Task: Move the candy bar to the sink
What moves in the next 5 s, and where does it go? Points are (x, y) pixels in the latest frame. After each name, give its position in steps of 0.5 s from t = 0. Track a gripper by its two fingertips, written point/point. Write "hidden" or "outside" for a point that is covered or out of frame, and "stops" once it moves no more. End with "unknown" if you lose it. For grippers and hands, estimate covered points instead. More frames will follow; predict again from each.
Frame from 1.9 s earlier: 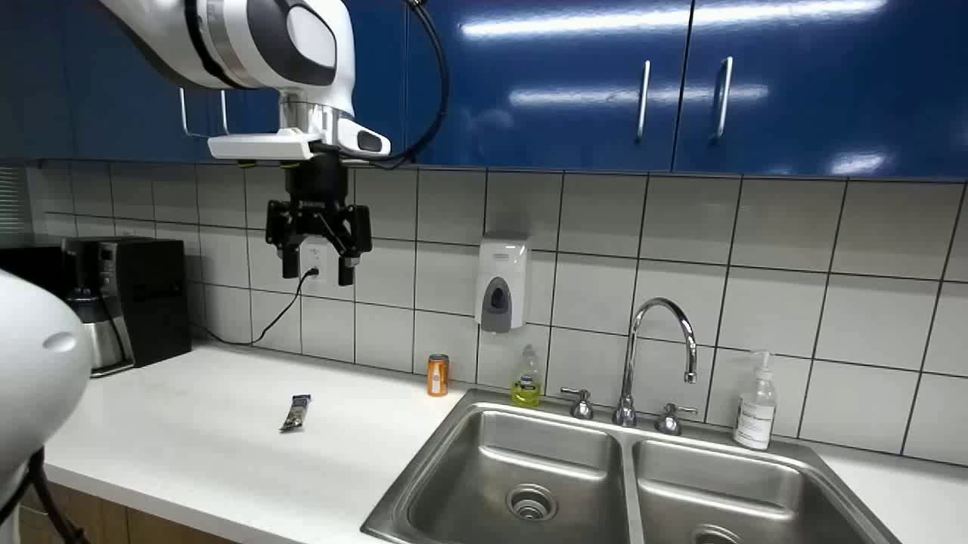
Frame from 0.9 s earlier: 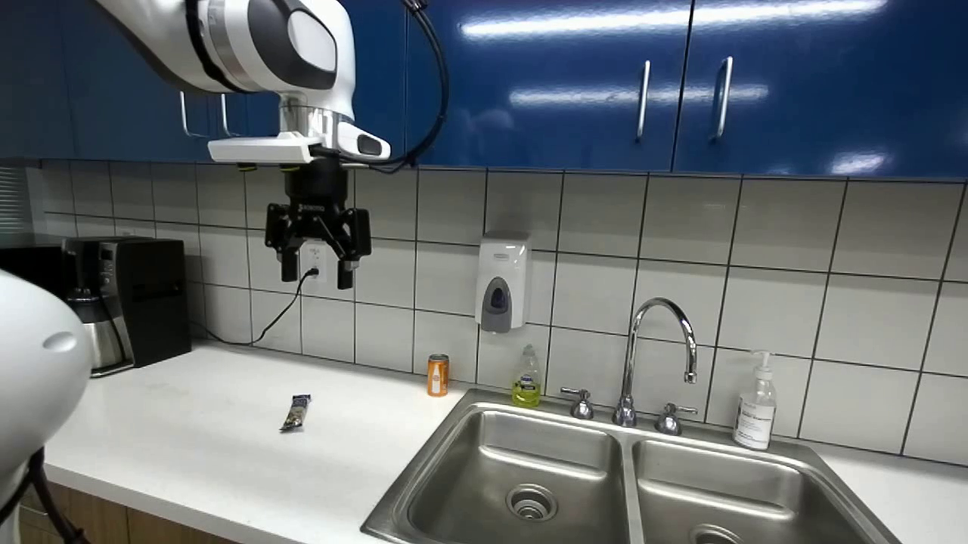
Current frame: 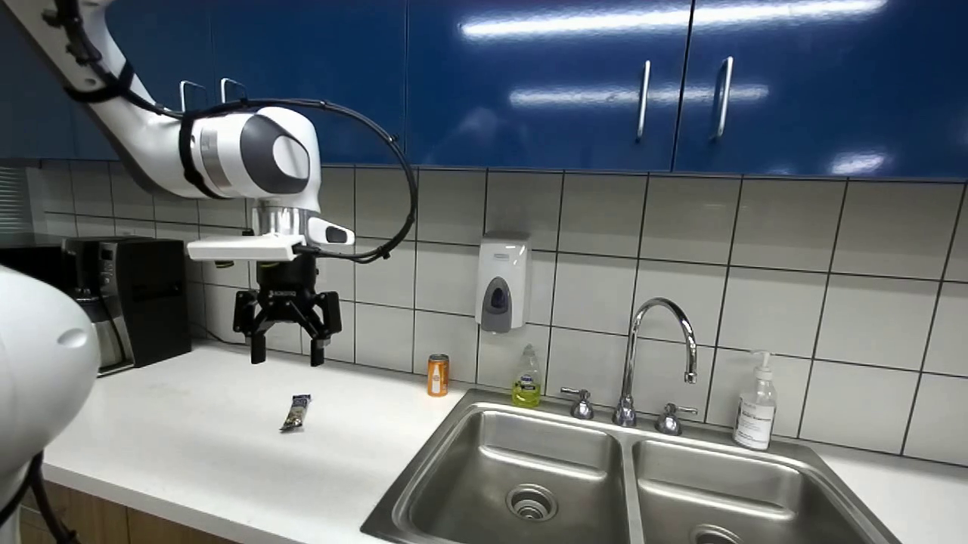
gripper: (318, 364)/(262, 363) (327, 384)/(274, 384) (330, 381)/(282, 382) (330, 381)/(282, 382) (329, 388)/(283, 388) (324, 396)/(278, 397) (322, 396)/(279, 398) (320, 400)/(278, 404) (321, 400)/(280, 404) (321, 402)/(281, 406) (313, 405)/(271, 410)

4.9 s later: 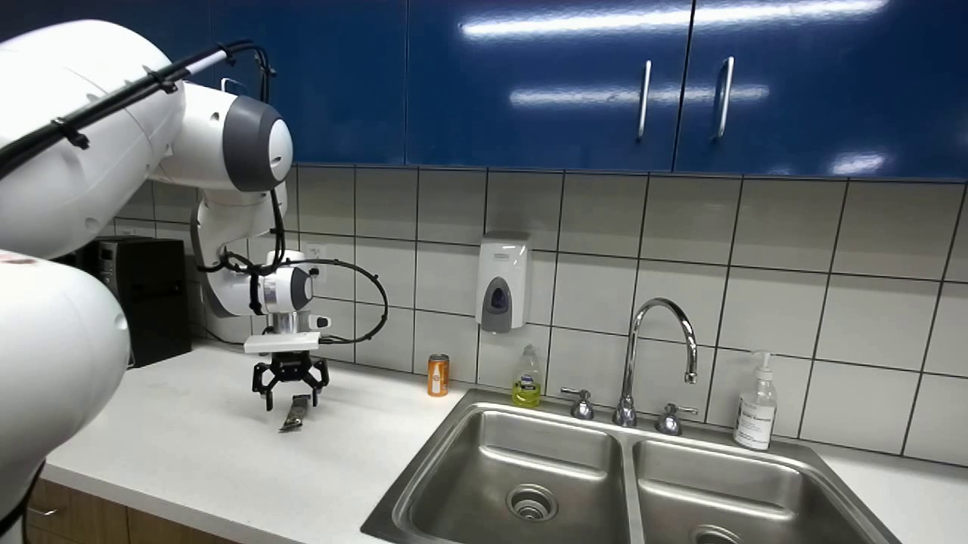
gripper: (315, 405)/(273, 410) (314, 404)/(272, 409) (314, 406)/(272, 411) (316, 409)/(274, 414) (318, 410)/(277, 415) (319, 409)/(279, 413) (319, 411)/(279, 415) (319, 413)/(279, 418) (308, 416)/(289, 418) (306, 415)/(291, 417) (307, 407)/(293, 408)

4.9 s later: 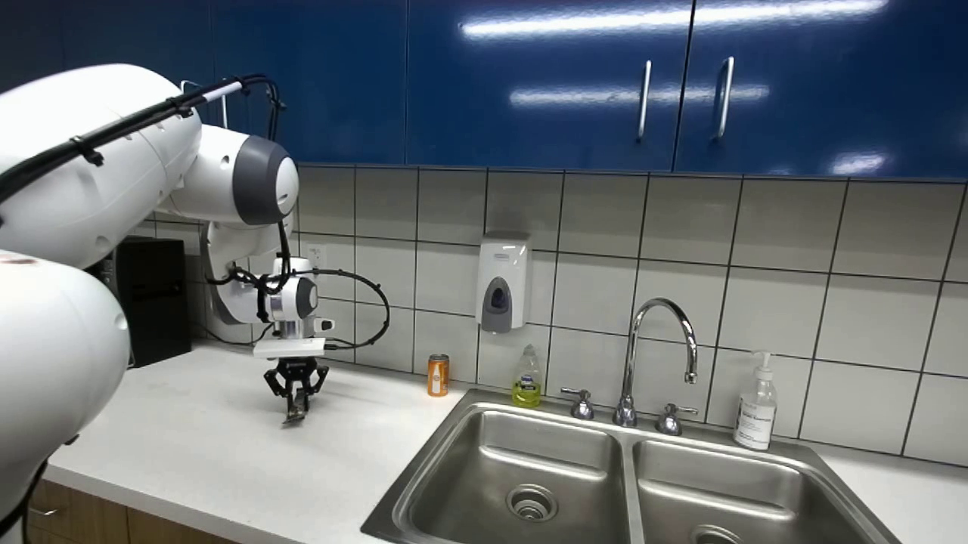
dark wrapped candy bar: (296, 406) (301, 396) (307, 387) (316, 388) (330, 390) (380, 402) (436, 418) (465, 439) (494, 460) (506, 484) (501, 508)
gripper: (307, 409)/(293, 411) (306, 396)/(292, 398) (317, 388)/(303, 389) (329, 385)/(314, 385) (344, 388)/(330, 387) (395, 403)/(381, 400) (457, 418)/(443, 413) (506, 434)/(492, 427) (525, 461)/(512, 454) (520, 489)/(507, 482) (514, 515)/(501, 508)

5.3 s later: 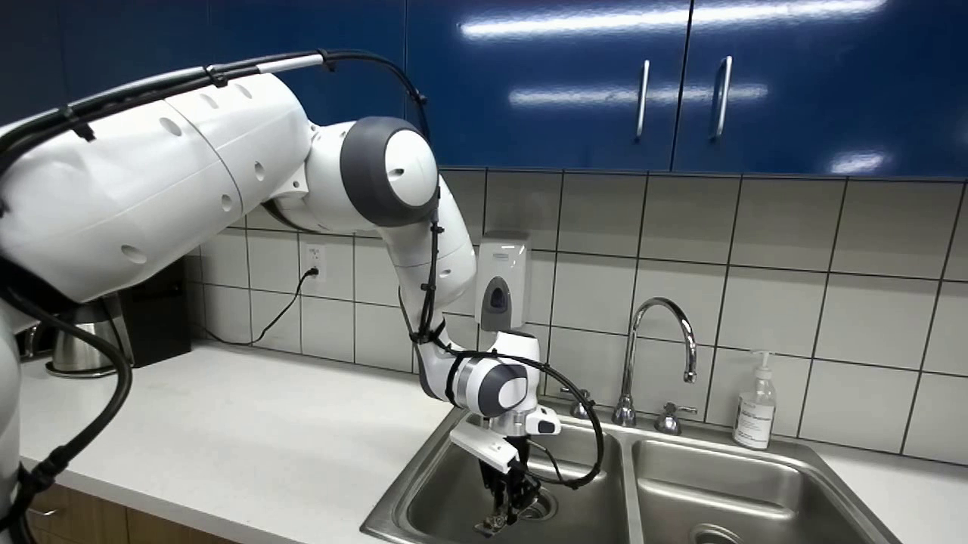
dark wrapped candy bar: (499, 518) (499, 525) (499, 531) (501, 535) (506, 535) stops
gripper: (512, 523)/(500, 516) (510, 535)/(497, 527) (507, 542)/(494, 536) outside/(492, 539) outside/(492, 541) outside/(487, 537) outside/(482, 525) (524, 524)/(488, 503) (526, 483)/(489, 466) (508, 439)/(469, 425) (456, 418)/(413, 408)

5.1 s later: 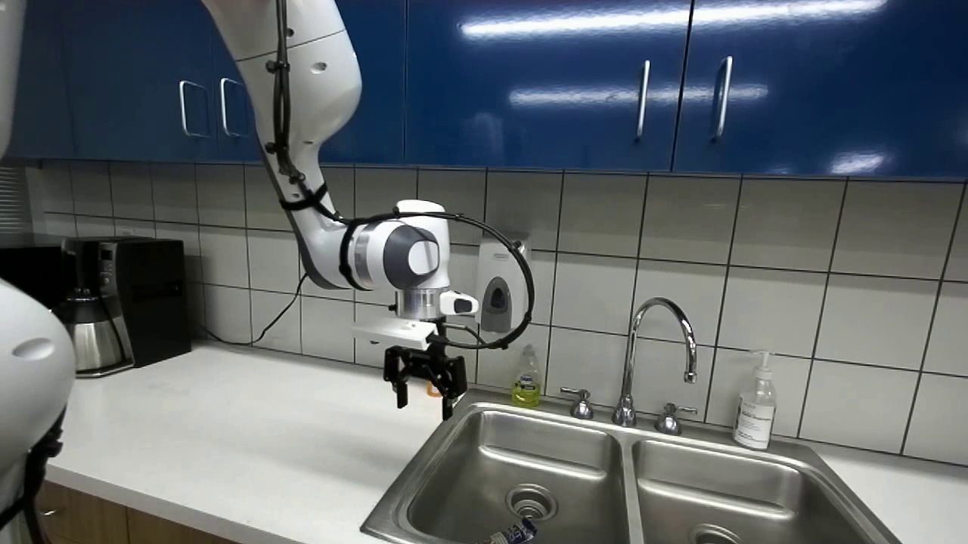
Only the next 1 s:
gripper: (448, 417)/(405, 408) (387, 420)/(339, 415) (350, 420)/(296, 418)

